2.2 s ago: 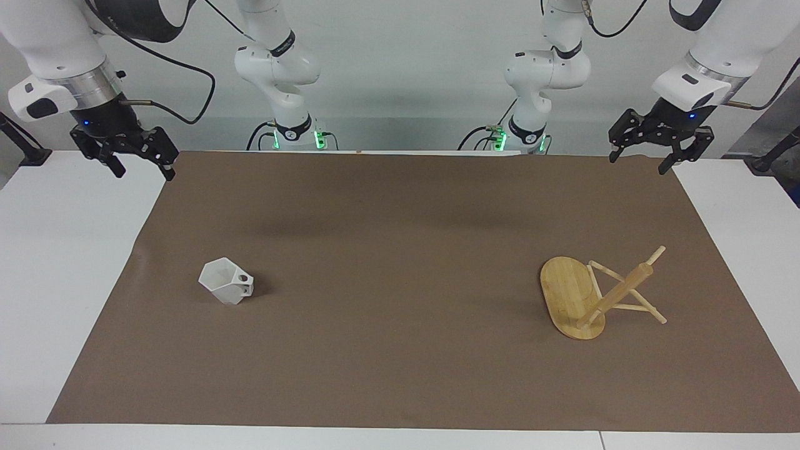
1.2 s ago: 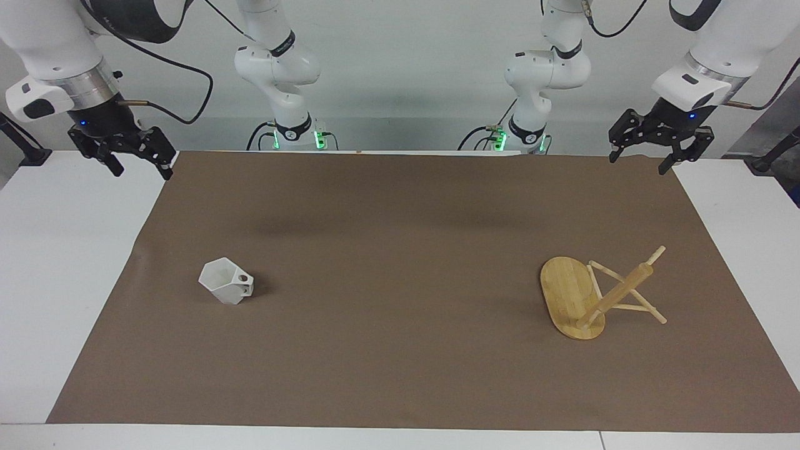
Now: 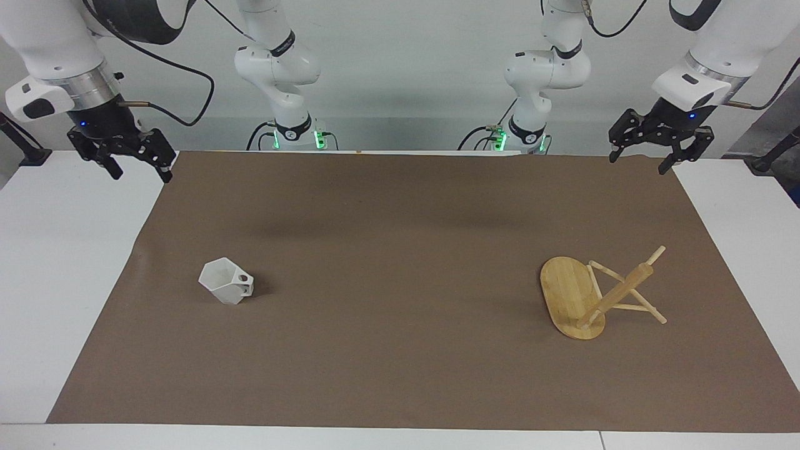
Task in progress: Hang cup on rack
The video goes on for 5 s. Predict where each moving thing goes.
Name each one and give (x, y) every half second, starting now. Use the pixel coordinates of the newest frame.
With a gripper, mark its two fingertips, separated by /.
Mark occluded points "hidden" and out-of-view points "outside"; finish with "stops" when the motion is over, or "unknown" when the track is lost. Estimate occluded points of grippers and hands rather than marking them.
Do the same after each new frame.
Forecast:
white hexagonal cup: (226, 281) (226, 281) (226, 281) (226, 281) (226, 281) (226, 276) (254, 252) (351, 210) (449, 182) (524, 166) (524, 167)
robot's left gripper: (615, 159)/(661, 169) (615, 159)/(661, 169) (614, 158)/(660, 169) (622, 159)/(669, 166) (622, 159)/(669, 165) (625, 159)/(671, 165) (628, 159)/(675, 165) (634, 161)/(680, 164) (620, 168)/(656, 164) (595, 181)/(609, 167) (580, 204)/(572, 176)
robot's right gripper: (120, 176)/(166, 179) (138, 227)/(181, 230) (164, 275)/(203, 278) (178, 277)/(215, 280) (191, 278)/(217, 280) (204, 281)/(205, 282) (223, 256)/(224, 256) (323, 216)/(324, 215) (439, 193)/(440, 192) (493, 175)/(495, 174) (493, 177)/(494, 176)

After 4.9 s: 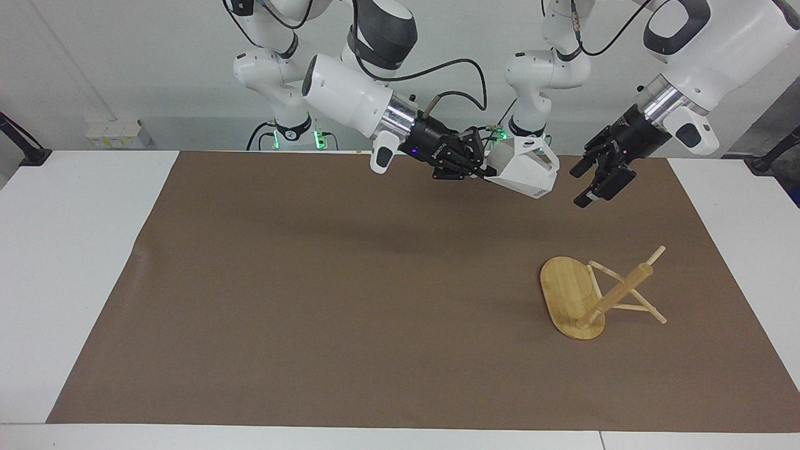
white hexagonal cup: (524, 167) (528, 164) (529, 163) (528, 165) (526, 165) (528, 166) (535, 183) (546, 220) (559, 257) (568, 271) (575, 278)
robot's left gripper: (581, 203)/(576, 176) (570, 205)/(555, 172) (556, 196)/(546, 160) (550, 192)/(541, 157) (545, 192)/(538, 166) (545, 191)/(538, 165) (557, 206)/(542, 181) (572, 235)/(550, 212) (580, 259)/(554, 240) (583, 267)/(555, 252) (586, 273)/(558, 261)
robot's right gripper: (493, 176)/(495, 175) (500, 172)/(502, 171) (500, 173)/(501, 172) (499, 175)/(500, 174) (499, 175)/(500, 174) (499, 174)/(501, 173) (480, 190)/(504, 171) (411, 236)/(444, 220) (280, 265)/(321, 260) (196, 241)/(242, 237) (187, 199)/(234, 201)

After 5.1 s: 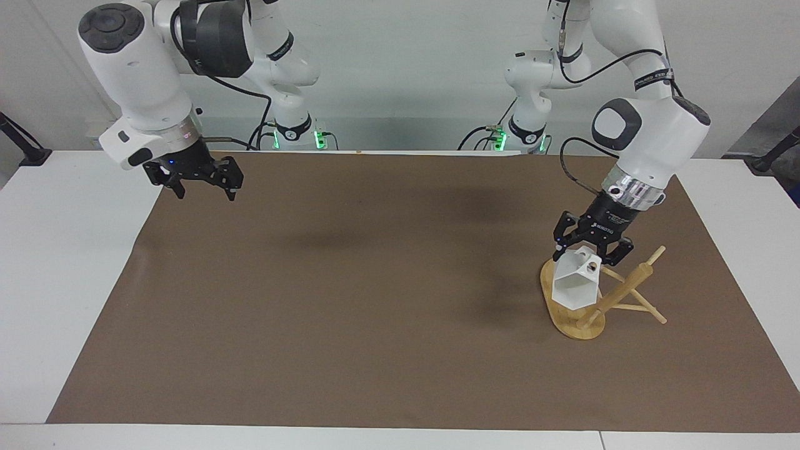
white hexagonal cup: (576, 279) (582, 279) (592, 286) (596, 291) stops
robot's left gripper: (586, 273)/(559, 261) (592, 273)/(565, 262) (596, 273)/(568, 262) (603, 263)/(564, 244) (605, 232)/(568, 205) (592, 227)/(570, 197) (581, 212)/(583, 187) (586, 193)/(612, 179) (603, 167)/(644, 165) (610, 157)/(656, 160) (609, 149)/(655, 152)
robot's right gripper: (184, 196)/(231, 198) (148, 190)/(193, 196) (157, 192)/(204, 197) (137, 194)/(184, 201) (139, 177)/(183, 184) (145, 180)/(189, 186) stops

